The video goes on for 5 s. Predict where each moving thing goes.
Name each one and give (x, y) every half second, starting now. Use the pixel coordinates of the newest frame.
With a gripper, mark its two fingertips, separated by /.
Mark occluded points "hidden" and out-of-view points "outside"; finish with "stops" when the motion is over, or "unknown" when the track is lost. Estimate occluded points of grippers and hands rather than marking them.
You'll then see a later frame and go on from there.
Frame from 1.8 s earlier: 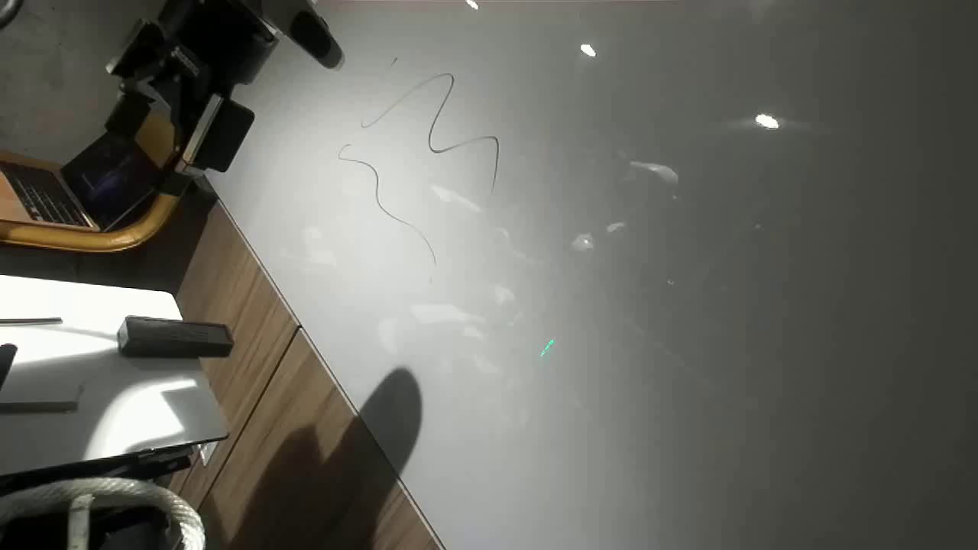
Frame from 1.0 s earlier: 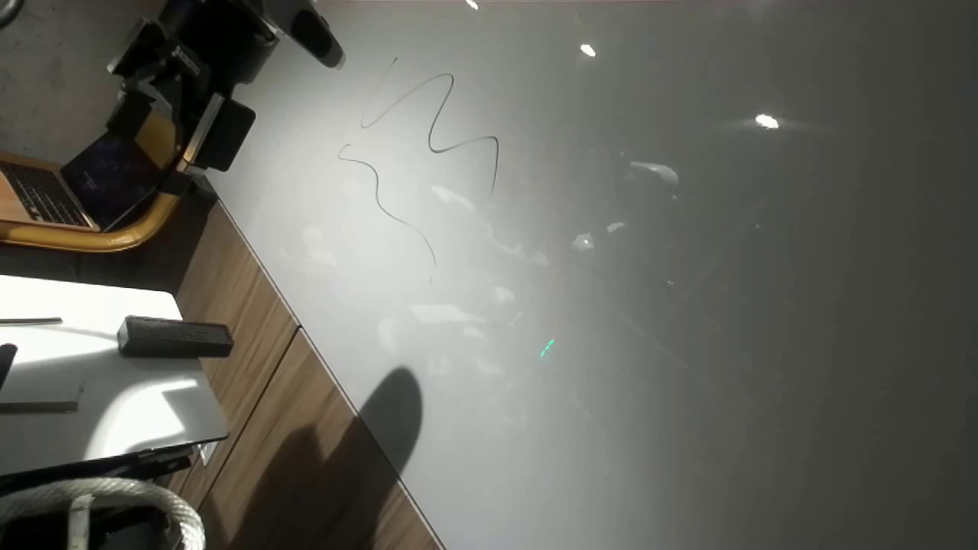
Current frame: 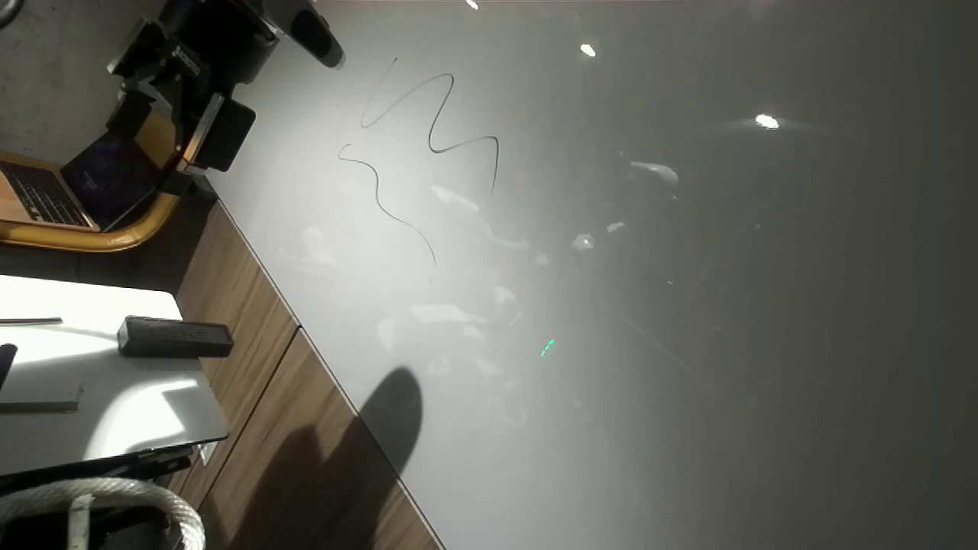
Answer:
gripper: (166, 190)/(122, 137) (166, 190)/(122, 137) (166, 190)/(122, 137) (166, 190)/(122, 137) (222, 190)/(172, 151) (241, 201)/(196, 175) (218, 237)/(181, 207) (194, 288)/(161, 254) (180, 311)/(147, 276) (177, 316)/(146, 282) (166, 332)/(147, 302)

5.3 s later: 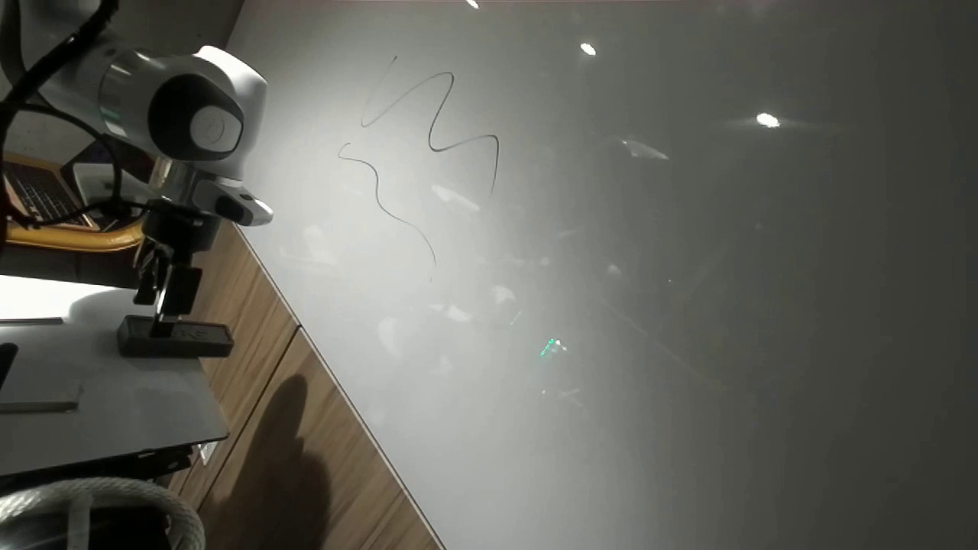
black whiteboard eraser: (174, 338) (174, 338) (174, 338) (174, 338) (174, 338) (174, 338) (177, 339) (177, 311) (201, 235) (249, 162) (303, 94)
gripper: (161, 335)/(145, 305) (161, 346)/(148, 312) (166, 349)/(154, 314) (166, 350)/(155, 316) (169, 349)/(157, 315) (172, 350)/(159, 318) (168, 350)/(160, 330) (169, 326)/(157, 308) (194, 239)/(174, 229) (278, 161)/(257, 158) (331, 98)/(310, 99)

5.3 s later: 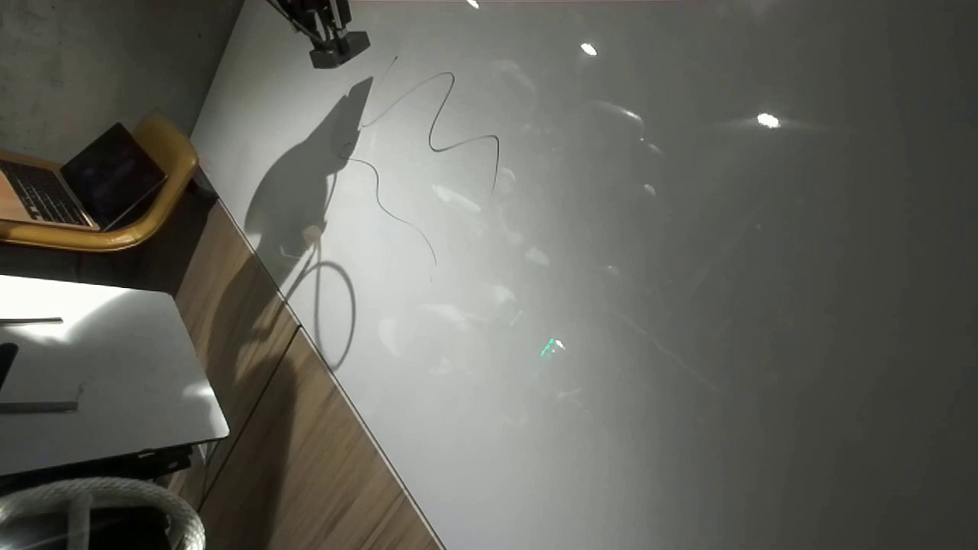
black whiteboard eraser: (339, 49) (353, 60) (367, 71) (379, 83) (360, 109) (364, 132) (410, 130) (452, 106) (439, 104) (408, 108) (383, 120)
gripper: (347, 51)/(327, 54) (388, 48)/(369, 52) (402, 70)/(382, 73) (389, 81)/(370, 82) (359, 117)/(340, 116) (367, 134)/(347, 136) (419, 129)/(397, 133) (481, 75)/(458, 84) (451, 94)/(429, 102) (420, 102)/(399, 109) (392, 117)/(372, 122)

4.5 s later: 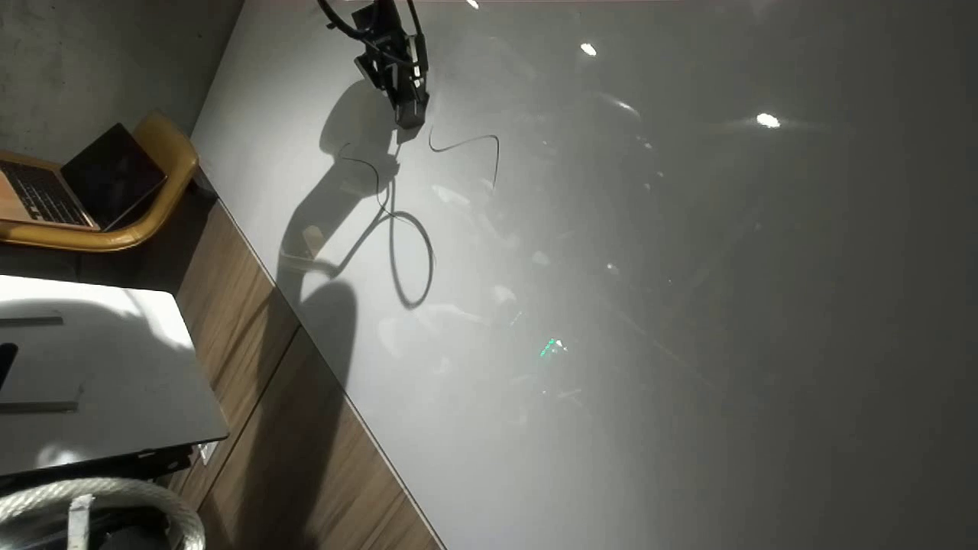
black whiteboard eraser: (410, 107) (382, 120) (390, 128) (441, 125) (460, 124) (476, 123) (480, 124) (469, 153) (454, 244) (431, 200) (429, 110)
gripper: (423, 101)/(402, 108) (392, 117)/(372, 122) (400, 126)/(380, 130) (452, 115)/(430, 122) (492, 112)/(468, 119) (492, 113)/(469, 120) (493, 115)/(470, 123) (480, 128)/(458, 131) (468, 244)/(442, 240) (441, 204)/(416, 201) (442, 106)/(416, 110)

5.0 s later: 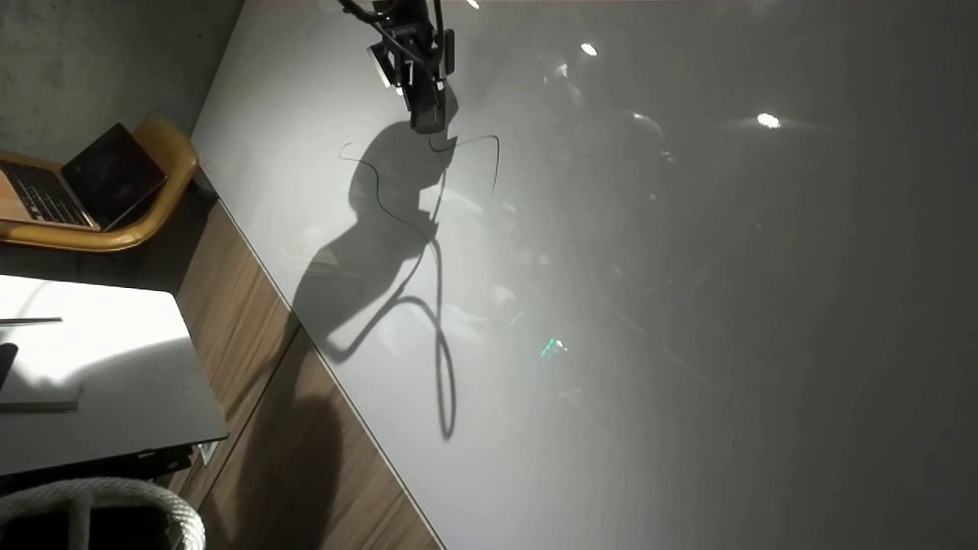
black whiteboard eraser: (429, 110) (435, 151) (432, 179) (418, 167) (429, 158) (495, 161) (513, 185) (480, 189) (476, 155) (472, 153) (448, 196)
gripper: (442, 106)/(416, 110) (456, 175)/(430, 176) (447, 182)/(422, 183) (422, 166)/(398, 167) (432, 159)/(408, 161) (528, 152)/(499, 158) (531, 188)/(502, 192) (489, 190)/(462, 192) (487, 155)/(460, 159) (492, 133)/(465, 139) (456, 198)/(430, 200)

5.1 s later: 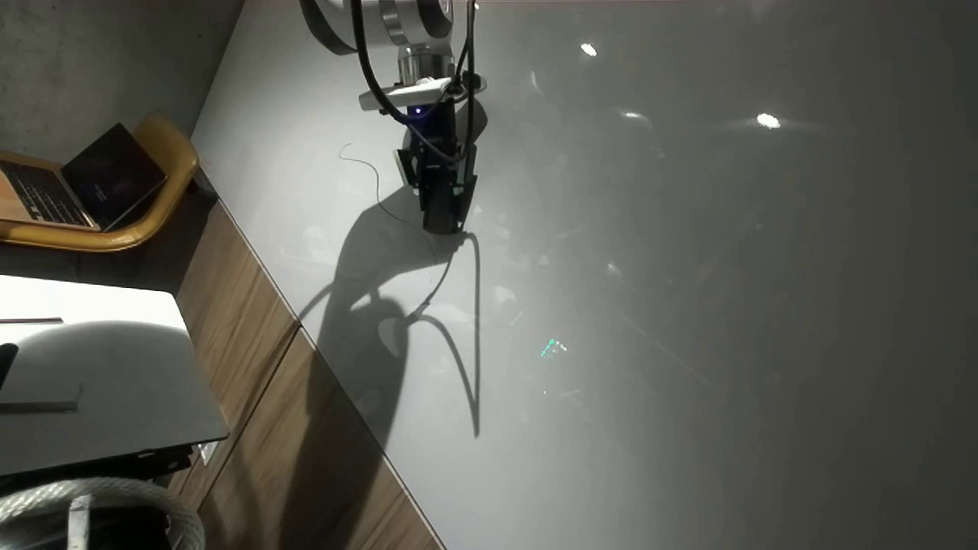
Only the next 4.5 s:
black whiteboard eraser: (442, 208) (442, 258) (429, 263) (405, 229) (381, 195) (354, 159) (327, 145) (327, 143) (347, 141) (381, 169)
gripper: (455, 210)/(429, 210) (460, 269)/(434, 266) (445, 277)/(421, 272) (412, 222)/(389, 218) (389, 197)/(367, 194) (365, 166)/(344, 162) (337, 150)/(316, 146) (337, 148)/(316, 146) (358, 144)/(337, 143) (396, 173)/(374, 172)

